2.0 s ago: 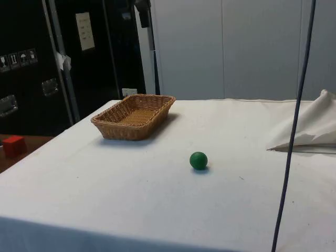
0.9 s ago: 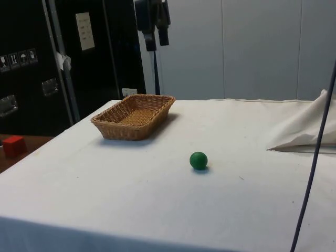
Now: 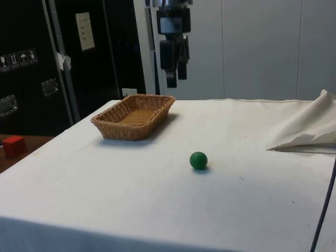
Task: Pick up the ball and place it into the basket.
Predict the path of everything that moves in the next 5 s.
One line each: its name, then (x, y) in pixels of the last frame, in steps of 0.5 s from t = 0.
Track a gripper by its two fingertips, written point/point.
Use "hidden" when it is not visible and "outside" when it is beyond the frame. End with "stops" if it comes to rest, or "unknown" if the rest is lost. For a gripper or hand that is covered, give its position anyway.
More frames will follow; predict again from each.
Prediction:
green ball: (198, 161) (198, 161) (198, 161) (198, 161) (198, 161) (198, 161) (199, 161) (198, 157) (195, 149) (191, 135) (182, 117)
black robot gripper: (172, 86)/(183, 78) (180, 111)/(190, 99) (188, 129)/(198, 116) (192, 144)/(202, 129) (195, 154)/(205, 139) (196, 161)/(206, 145) (195, 166)/(204, 152) (194, 164)/(202, 152) (192, 156)/(199, 144) (188, 143)/(195, 131) (179, 124)/(185, 114)

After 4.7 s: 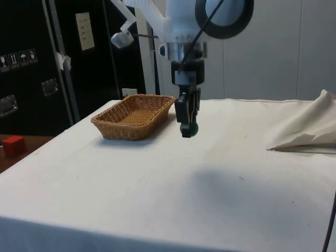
green ball: (189, 128) (177, 109) (164, 91) (155, 86) (145, 88) (137, 101) (130, 112) (127, 119) (126, 123) stops
black robot gripper: (186, 136)/(193, 124) (174, 117)/(180, 106) (161, 97)/(167, 88) (152, 92)/(158, 84) (142, 94)/(149, 86) (134, 107)/(140, 100) (127, 117)/(133, 111) (124, 122)/(133, 114) (122, 121)/(133, 112) (122, 110)/(134, 102) (122, 102)/(135, 95)

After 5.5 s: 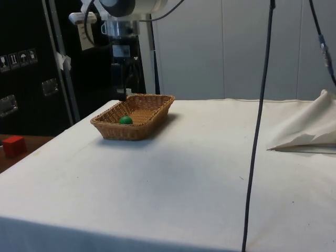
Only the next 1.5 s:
black robot gripper: (122, 100)/(135, 92) (130, 99)/(143, 92) (138, 98)/(150, 91) (142, 96)/(153, 89)

